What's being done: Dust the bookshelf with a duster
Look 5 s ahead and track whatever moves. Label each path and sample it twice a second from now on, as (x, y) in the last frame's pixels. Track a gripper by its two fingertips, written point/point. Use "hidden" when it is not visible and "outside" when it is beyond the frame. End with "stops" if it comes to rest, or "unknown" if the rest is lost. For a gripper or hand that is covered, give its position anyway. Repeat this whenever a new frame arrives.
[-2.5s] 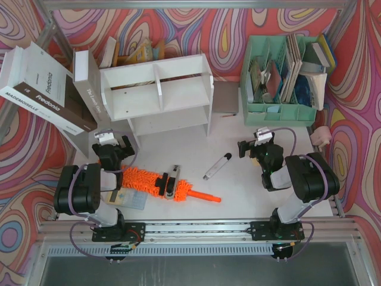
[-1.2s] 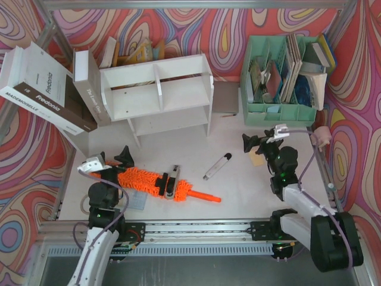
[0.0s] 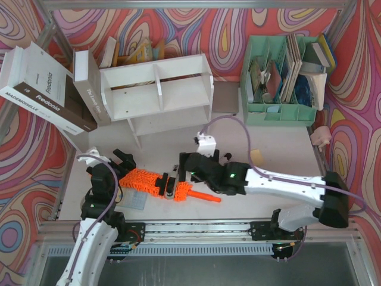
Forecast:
robot's right gripper: (180, 171)/(200, 168) (165, 182)/(183, 180) (164, 185)/(178, 183) (167, 186)/(176, 185) (167, 186)/(175, 185) (170, 184)/(176, 184) (177, 182)/(183, 182) (185, 177)/(191, 178) (193, 166)/(199, 168) (198, 162)/(204, 164) (198, 163)/(203, 165)

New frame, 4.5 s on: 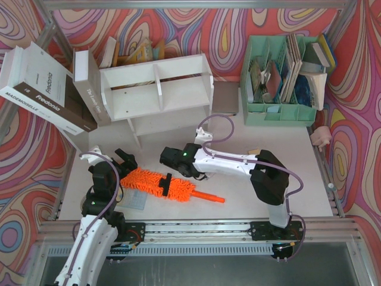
black clip: (166, 185) (166, 185) (166, 185) (166, 185) (166, 185) (166, 185) (166, 185) (166, 184) (167, 183) (168, 182) (174, 176)
robot's right gripper: (198, 162)/(204, 164) (198, 163)/(203, 165) (194, 163)/(205, 166) (179, 164)/(191, 166) (159, 173)/(174, 172) (157, 180)/(171, 179) (158, 181)/(172, 180) (160, 183)/(170, 182) (162, 182)/(168, 181) (167, 178)/(169, 178) (176, 168)/(177, 169)

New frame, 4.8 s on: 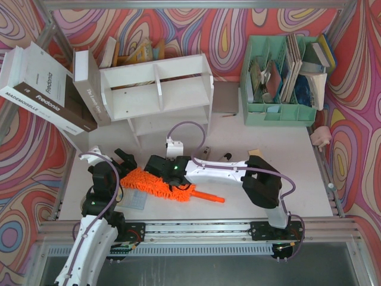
orange duster: (156, 184) (156, 184) (156, 184) (156, 184) (156, 184) (156, 184) (156, 184) (156, 180) (154, 178) (151, 177) (147, 178)
black clip: (170, 180) (179, 172) (189, 164) stops
robot's left gripper: (115, 165)/(132, 155) (115, 165)/(131, 155) (115, 166)/(131, 155) (114, 168)/(128, 155) (117, 174)/(128, 158) (116, 180)/(128, 163) (118, 180)/(128, 162) (119, 181)/(127, 162) (124, 186)/(129, 168) (130, 183)/(134, 166) (133, 181)/(137, 165)
robot's right gripper: (171, 176)/(172, 176) (181, 162)/(182, 162) (185, 157)/(192, 157) (179, 162)/(195, 158) (170, 178)/(183, 167) (167, 191)/(178, 176) (166, 192)/(174, 180) (167, 186)/(169, 183) (167, 183)/(167, 183) (162, 183)/(162, 183) (159, 183)/(159, 183)

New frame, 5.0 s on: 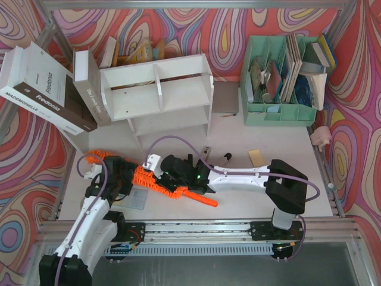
orange duster: (147, 178) (142, 180) (136, 177) (131, 175) (128, 175) (129, 176) (129, 177) (131, 178) (136, 177) (131, 171) (119, 154)
robot's left gripper: (133, 181)/(137, 166) (134, 173)/(134, 170) (128, 173)/(129, 170) (122, 168)/(122, 165) (120, 169)/(120, 165) (122, 169)/(123, 166) (124, 170)/(124, 166) (122, 172)/(123, 168) (110, 177)/(113, 164) (80, 186)/(86, 166) (79, 187)/(88, 167)
robot's right gripper: (159, 183)/(159, 183) (156, 186)/(156, 186) (159, 195)/(166, 180) (176, 197)/(186, 177) (182, 201)/(192, 181) (182, 206)/(190, 188) (184, 203)/(188, 192) (184, 202)/(186, 197) (190, 202)/(192, 197) (189, 192)/(191, 186) (186, 176)/(187, 169)

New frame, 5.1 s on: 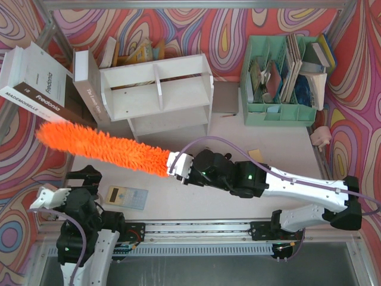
orange duster: (118, 151) (112, 145) (103, 136) (97, 132) (93, 131) (89, 131) (85, 134) (94, 122) (103, 130) (94, 120) (117, 141)
robot's left gripper: (80, 186)/(89, 166) (80, 179)/(92, 162) (101, 174)/(115, 160) (117, 168)/(131, 158) (128, 160)/(142, 156) (111, 157)/(128, 157) (111, 164)/(131, 169) (102, 167)/(123, 166) (91, 171)/(112, 165) stops
robot's right gripper: (183, 173)/(185, 166) (178, 166)/(180, 159) (176, 155)/(178, 148) (173, 138)/(175, 132) (170, 138)/(172, 132) (169, 142)/(171, 136) (165, 143)/(166, 137) (171, 135)/(173, 129) (176, 140)/(177, 134) (171, 133)/(173, 126) (181, 150)/(182, 144)

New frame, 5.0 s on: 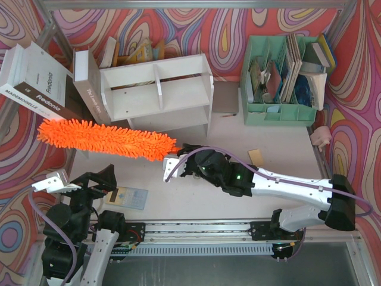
orange duster: (118, 142) (92, 122) (121, 147) (102, 131) (109, 136) (97, 125) (120, 145) (102, 127) (121, 143) (119, 136) (116, 125)
robot's right gripper: (181, 150)/(182, 144) (171, 135)/(172, 129) (180, 154)/(181, 148) (173, 142)/(175, 136) (181, 154)/(182, 148) (172, 142)/(174, 136) (183, 157)/(184, 151) (177, 145)/(179, 138) (187, 161)/(189, 155) (178, 151)/(180, 145) (188, 158)/(191, 152)

